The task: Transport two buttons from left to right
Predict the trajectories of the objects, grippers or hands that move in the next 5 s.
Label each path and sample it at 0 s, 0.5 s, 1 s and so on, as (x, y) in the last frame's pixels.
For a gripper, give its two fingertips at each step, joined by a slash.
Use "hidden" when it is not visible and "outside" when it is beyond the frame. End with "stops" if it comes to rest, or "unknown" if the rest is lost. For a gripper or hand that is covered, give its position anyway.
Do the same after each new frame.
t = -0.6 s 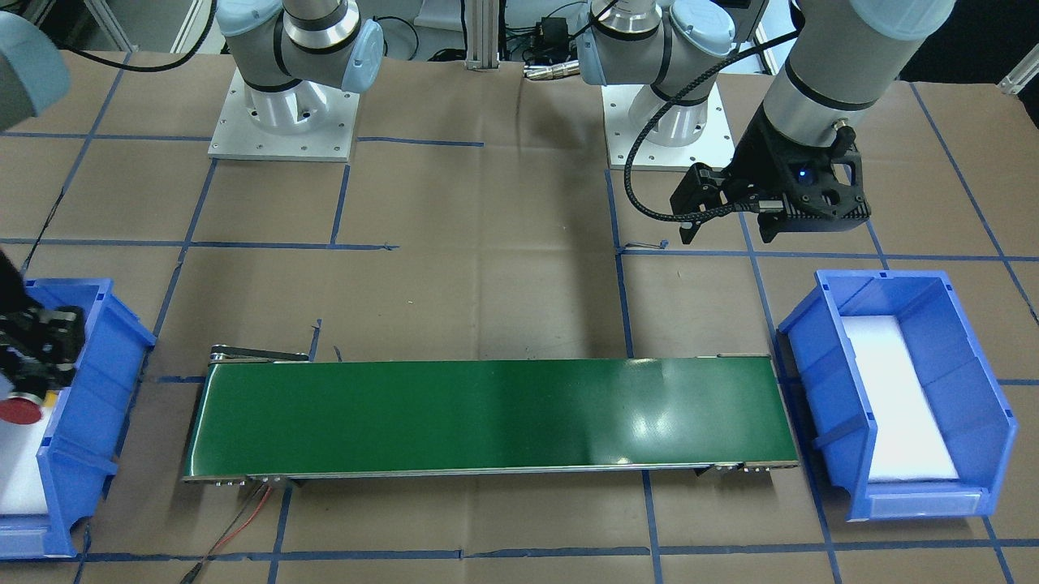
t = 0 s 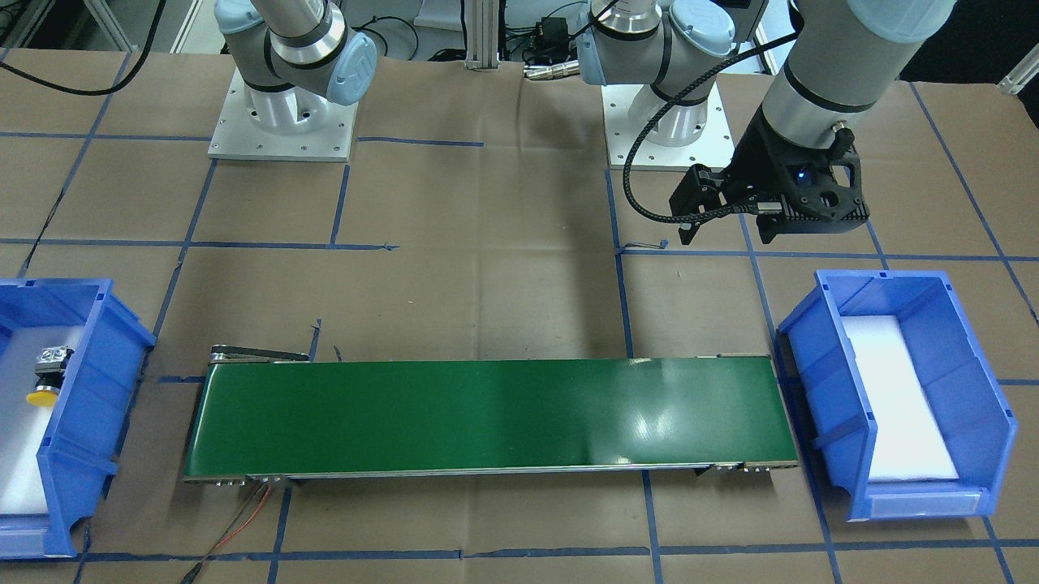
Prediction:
robot's right gripper: outside (3, 432)/outside (36, 436)/(3, 439) (48, 436)/outside (31, 431)/outside outside (94, 324)/outside (254, 229)/(169, 225) (285, 177)/(205, 172) (289, 175)/(210, 171) (294, 179)/(215, 177)

